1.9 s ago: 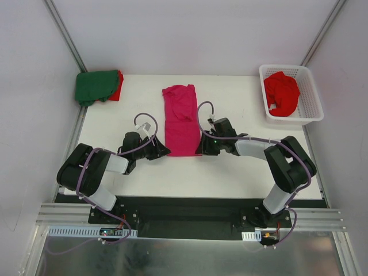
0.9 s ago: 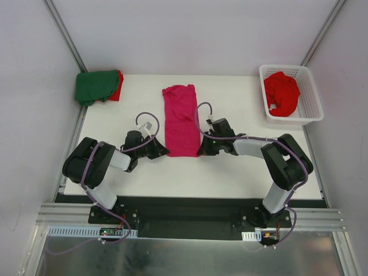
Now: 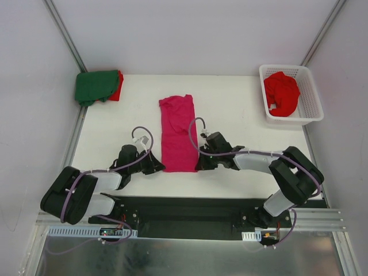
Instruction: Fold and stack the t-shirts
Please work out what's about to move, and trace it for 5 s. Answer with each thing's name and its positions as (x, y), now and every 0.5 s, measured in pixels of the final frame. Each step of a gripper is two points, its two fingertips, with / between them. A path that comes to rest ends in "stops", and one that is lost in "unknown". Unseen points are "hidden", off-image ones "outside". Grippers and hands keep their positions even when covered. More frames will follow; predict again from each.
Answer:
pink t-shirt: (178, 134) (180, 139) (182, 144) (183, 148) (185, 144) (185, 138) (185, 134) (185, 132) stops
robot's left gripper: (165, 166)/(165, 166) (161, 173)/(162, 173) (161, 181)/(161, 181) (165, 178)/(165, 178) (167, 171)/(168, 171) (170, 155)/(170, 155) (172, 141)/(172, 142) (168, 126)/(168, 126) (167, 119)/(167, 119) (166, 117)/(166, 117) (169, 116)/(170, 116)
robot's right gripper: (196, 169)/(196, 169) (196, 184)/(196, 184) (199, 186)/(199, 186) (202, 182)/(202, 182) (205, 175)/(205, 175) (207, 159)/(207, 159) (206, 144)/(206, 144) (202, 131)/(202, 131) (201, 122)/(201, 122) (199, 119)/(199, 119) (200, 117)/(202, 117)

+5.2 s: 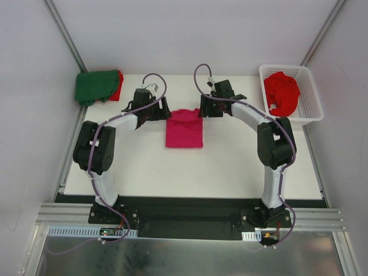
robot's left gripper: (159, 115)/(171, 114) (152, 104)/(165, 104) (181, 127)/(181, 127) (187, 122)/(187, 122) (185, 114)/(185, 114) (183, 105)/(184, 105) (183, 102)/(184, 102) (179, 116)/(179, 116) (182, 118)/(182, 118) (178, 109)/(178, 109) (175, 110)/(176, 110)
robot's right gripper: (199, 116)/(209, 116) (208, 118)/(221, 117) (220, 136)/(220, 136) (223, 140)/(226, 140) (225, 142)/(227, 142) (226, 144)/(228, 144) (217, 132)/(220, 132) (195, 112)/(197, 113) (188, 116)/(188, 116) (187, 118)/(187, 118) (187, 122)/(187, 122)

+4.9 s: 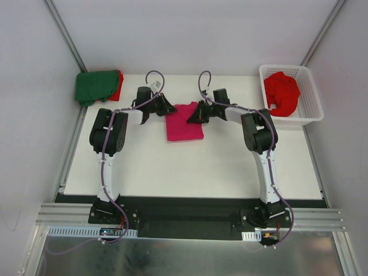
pink t-shirt: (184, 122) (184, 122) (184, 121) (184, 120) (185, 118) (185, 118) (185, 118) (185, 118) (185, 122) (187, 129) (188, 136)
robot's left gripper: (176, 109)/(177, 109) (172, 110)/(173, 110) (172, 110)/(172, 109) (172, 110)/(172, 110) (172, 112)/(172, 112) (171, 111)/(172, 111) (171, 98)/(171, 98) (194, 122)/(194, 122) (186, 121)/(186, 121) (186, 125)/(186, 126) (189, 139)/(189, 139)
robot's right gripper: (187, 122)/(187, 122) (187, 121)/(187, 121) (188, 112)/(188, 112) (187, 106)/(187, 106) (187, 102)/(187, 102) (190, 105)/(190, 105) (196, 106)/(197, 107) (209, 118)/(214, 119) (214, 130)/(220, 130) stops

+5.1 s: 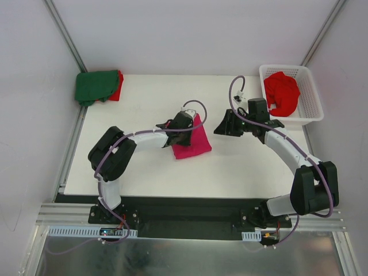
pink t-shirt: (189, 137) (192, 161) (192, 162) (192, 162) (193, 159) (192, 157) (189, 156) (184, 156) (181, 156) stops
robot's left gripper: (190, 143)/(190, 143) (189, 160)/(190, 161) (188, 151)/(190, 151) (187, 152)/(187, 153) (188, 148)/(189, 148) (187, 144)/(187, 144) (185, 145)/(186, 145) (174, 152)/(175, 152) (168, 158)/(168, 158) (149, 139)/(164, 139) (139, 141)/(155, 136)
robot's right gripper: (215, 132)/(221, 132) (216, 134)/(222, 135) (221, 140)/(227, 140) (216, 165)/(216, 165) (211, 183)/(211, 183) (208, 183)/(208, 183) (204, 181)/(204, 181) (202, 166)/(202, 166) (204, 154)/(204, 154) (207, 149)/(207, 149) (197, 160)/(197, 160)

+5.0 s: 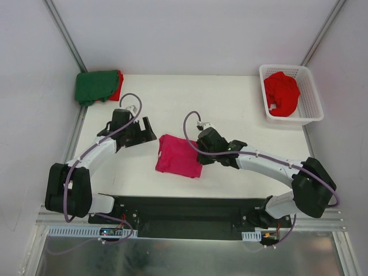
pink t-shirt: (181, 156) (181, 156) (181, 156) (180, 155) (183, 153) (188, 151) (190, 151) (191, 151) (193, 151) (195, 150) (198, 150)
robot's left gripper: (140, 142)/(156, 137) (148, 151)/(157, 142) (150, 154)/(158, 146) (153, 159)/(162, 152) (159, 159)/(167, 152) (166, 159)/(173, 153) (172, 160)/(180, 155) (180, 159)/(188, 155) (185, 159)/(191, 155) (190, 159)/(195, 156) (191, 159)/(195, 157)
robot's right gripper: (198, 159)/(198, 159) (192, 161)/(192, 161) (185, 163)/(185, 163) (182, 164)/(182, 164) (189, 158)/(189, 158) (196, 156)/(196, 156) (196, 156)/(196, 156) (197, 156)/(197, 156) (197, 156)/(197, 156) (198, 157)/(198, 157) (200, 156)/(209, 153)

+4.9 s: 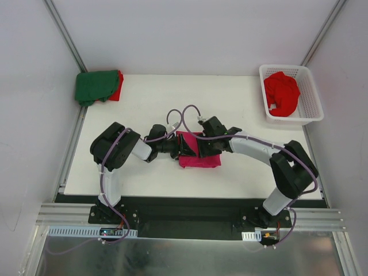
pink t-shirt: (198, 150) (198, 150) (197, 151) (200, 147) (196, 132) (184, 107) (157, 83) (124, 65) (109, 61) (101, 61) (100, 69)
robot's left gripper: (191, 159)/(195, 157) (191, 159)/(192, 158) (189, 160)/(190, 160) (194, 156)/(195, 156) (200, 140)/(201, 139) (186, 108)/(187, 107) (160, 84)/(161, 83) (128, 61)/(129, 60) (103, 64)/(104, 63) (97, 55)/(97, 54) (100, 67)/(101, 66)
robot's right gripper: (199, 156)/(208, 154) (214, 143)/(230, 140) (215, 150)/(235, 146) (216, 152)/(236, 149) (217, 156)/(236, 154) (217, 159)/(236, 157) (215, 163)/(234, 160) (215, 165)/(234, 162) (217, 166)/(235, 164) stops

